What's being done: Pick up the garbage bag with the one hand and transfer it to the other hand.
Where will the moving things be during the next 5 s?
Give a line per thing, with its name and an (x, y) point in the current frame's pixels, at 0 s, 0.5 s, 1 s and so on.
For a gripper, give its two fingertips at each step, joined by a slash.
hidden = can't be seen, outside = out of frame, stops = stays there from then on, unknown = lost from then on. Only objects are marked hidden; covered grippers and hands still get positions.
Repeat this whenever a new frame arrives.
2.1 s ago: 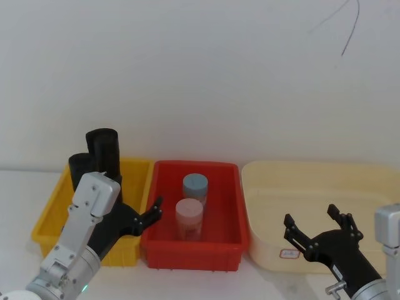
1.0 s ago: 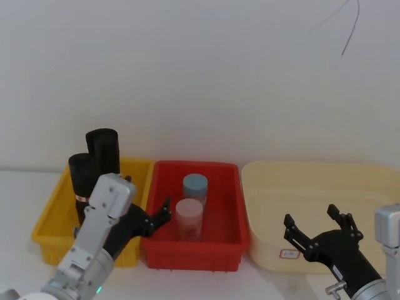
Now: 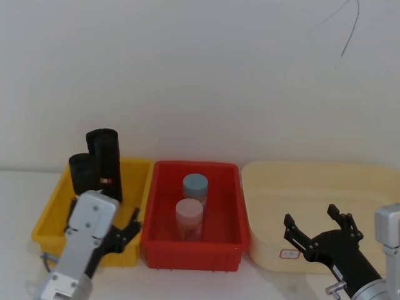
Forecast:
black garbage bag roll: (88, 194) (88, 194) (88, 194) (88, 194) (88, 194) (90, 194) (99, 185) (134, 170) (181, 154) (221, 153) (251, 155)
robot's left gripper: (95, 192)/(139, 211) (66, 194)/(112, 209) (67, 188)/(111, 199) (63, 175)/(107, 185) (65, 167)/(107, 175) (77, 162)/(108, 168) (87, 155)/(109, 160) (122, 132)/(143, 140) (176, 117)/(197, 128) (234, 115)/(255, 128) (248, 120)/(269, 132)

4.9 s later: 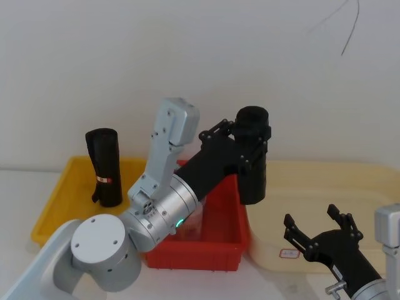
black garbage bag roll: (252, 155) (248, 157) (244, 159) (244, 159) (244, 159) (244, 159) (244, 159) (244, 159) (243, 158) (247, 154) (260, 148)
robot's left gripper: (249, 118)/(270, 130) (236, 122)/(257, 132) (236, 122)/(256, 131) (236, 121)/(256, 130) (236, 121)/(256, 130) (236, 121)/(256, 130) (236, 121)/(256, 130) (236, 121)/(256, 130) (236, 121)/(256, 130) (234, 120)/(259, 131) (227, 118)/(266, 134)
robot's right gripper: (287, 217)/(328, 206) (287, 217)/(328, 206) (285, 217)/(327, 205) (266, 216)/(306, 195) (247, 215)/(285, 186) (241, 205)/(277, 176) (230, 196)/(265, 169) (224, 186)/(257, 161) (228, 176)/(246, 163) (228, 174)/(245, 161) (241, 165)/(260, 154)

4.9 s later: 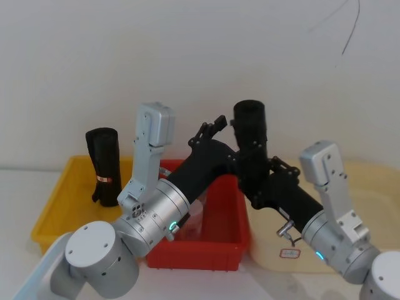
black garbage bag roll: (252, 149) (292, 141) (327, 164) (329, 185) (330, 206) stops
robot's left gripper: (227, 118)/(266, 134) (227, 118)/(266, 134) (227, 118)/(266, 134) (227, 118)/(266, 134) (227, 118)/(266, 134) (213, 118)/(253, 134) (164, 114)/(207, 129) (120, 112)/(165, 126) (105, 111)/(151, 125) (100, 111)/(147, 124) (98, 111)/(145, 124)
robot's right gripper: (236, 167)/(254, 156) (276, 158)/(295, 150) (312, 165)/(334, 159) (310, 171)/(350, 160) (295, 153)/(336, 139) (265, 143)/(307, 124) (243, 151)/(284, 131) (222, 162)/(261, 140) (193, 190)/(229, 165) (177, 213)/(210, 187) (177, 218)/(209, 193)

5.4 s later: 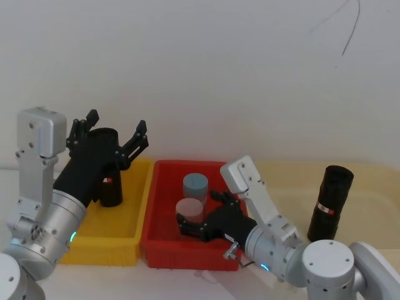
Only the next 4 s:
jar with pink lid: (189, 219) (189, 219) (189, 219) (189, 217) (200, 199) (241, 169) (282, 165) (291, 182) (275, 200)
robot's right gripper: (177, 217)/(209, 193) (174, 217)/(205, 194) (171, 217)/(198, 197) (174, 215)/(194, 200) (181, 196)/(203, 182) (229, 155)/(253, 142) (271, 153)/(296, 142) (278, 172)/(303, 162) (277, 182)/(313, 168)

